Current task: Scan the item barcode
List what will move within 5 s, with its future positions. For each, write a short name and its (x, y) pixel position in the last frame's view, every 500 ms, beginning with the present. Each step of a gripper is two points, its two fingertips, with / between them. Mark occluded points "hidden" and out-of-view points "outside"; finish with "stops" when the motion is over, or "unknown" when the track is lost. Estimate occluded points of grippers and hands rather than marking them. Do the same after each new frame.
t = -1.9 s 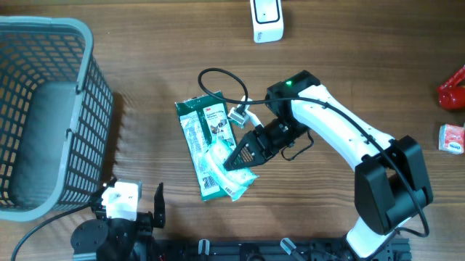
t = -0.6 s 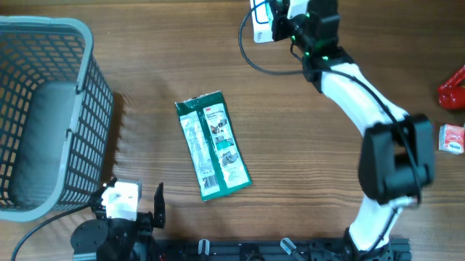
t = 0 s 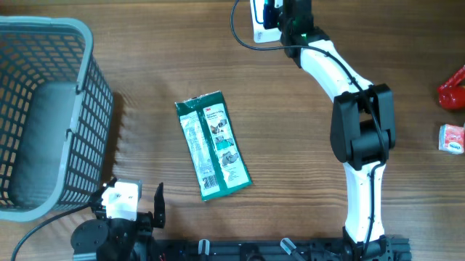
small teal packet: (270, 4) (381, 43) (407, 62) (423, 74) stops
green 3M gloves package: (213, 146) (213, 146) (213, 146) (213, 146) (217, 145) (237, 143) (258, 140) (276, 133) stops
robot's left gripper: (118, 180)/(161, 185) (118, 180)/(161, 185) (118, 180)/(161, 185) (118, 180)/(161, 185) (118, 180)/(161, 185) (118, 180)/(161, 185) (118, 180)/(161, 185) (118, 180)/(161, 185) (113, 167)/(158, 173) (143, 151)/(184, 174) (183, 135)/(198, 125)
robot's right gripper: outside (397, 37)/(402, 39) (414, 59)/(443, 79) (283, 49)/(311, 62) (217, 141)/(245, 134) (212, 149)/(231, 150) (259, 152)/(260, 152) (289, 120)/(297, 121) (283, 123)/(293, 125) (295, 101)/(324, 114) (297, 99)/(326, 114)

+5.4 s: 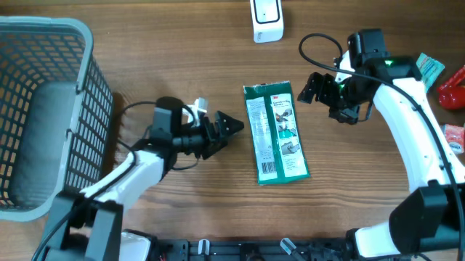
green 3M gloves package: (276, 133) (276, 133) (273, 133) (267, 132) (265, 131) (277, 122) (284, 121) (285, 127) (283, 122) (279, 107) (279, 76)
robot's left gripper: (227, 142)/(243, 126) (233, 141)/(252, 128) (245, 140)/(260, 127) (247, 139)/(258, 128) (251, 139)/(251, 139) (248, 140)/(267, 122) (202, 135)/(233, 134) (153, 140)/(192, 145) (134, 142)/(177, 142) (134, 146)/(177, 146) (133, 149)/(176, 150)
robot's right gripper: (299, 99)/(329, 114) (300, 118)/(326, 134) (288, 128)/(308, 144) (274, 125)/(286, 141) (263, 130)/(269, 137) (271, 130)/(271, 131) (287, 125)/(287, 125) (286, 132)/(286, 132) (285, 126)/(285, 126) (280, 116)/(280, 116) (277, 85)/(277, 85)

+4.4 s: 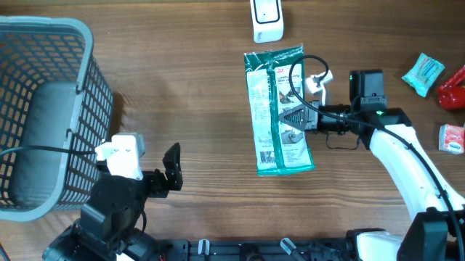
green 3M gloves package: (279, 111) (279, 81) (278, 53) (286, 63) (293, 54) (283, 26) hidden hidden hidden (452, 45) (441, 48)
robot's right gripper: (281, 118)/(281, 118) (277, 90)/(277, 90) (279, 74)/(279, 74) (288, 74)/(288, 74) (297, 81)/(297, 80) (263, 44)/(264, 43) (265, 4)/(265, 4) (255, 5)/(256, 4) outside (449, 36)/(449, 36) (454, 42)/outside

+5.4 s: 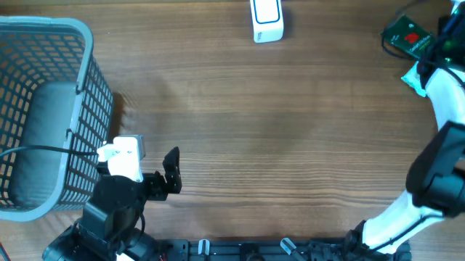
robot's left gripper: (133, 149)/(176, 150) (133, 149)/(176, 150) (133, 149)/(176, 150) (133, 149)/(176, 150) (133, 149)/(176, 150) (133, 149)/(176, 150) (133, 149)/(176, 150) (133, 149)/(176, 150) (133, 149)/(176, 150) (111, 159)/(153, 150) (110, 140)/(149, 137)
robot's right gripper: outside outside outside outside (455, 162)/outside (391, 121)/(416, 134) (359, 124)/(399, 128) (343, 131)/(384, 133) stops

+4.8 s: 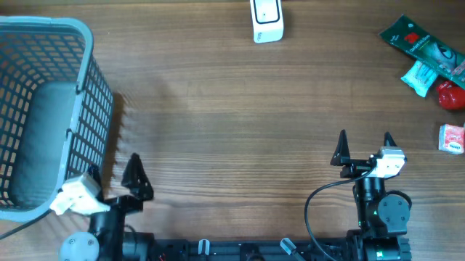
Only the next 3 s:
robot's left gripper: (97, 166)/(135, 155) (125, 140)/(161, 138) (127, 138)/(165, 139) (127, 139)/(166, 140) (127, 139)/(166, 140) (117, 141)/(156, 138) (117, 141)/(156, 138)

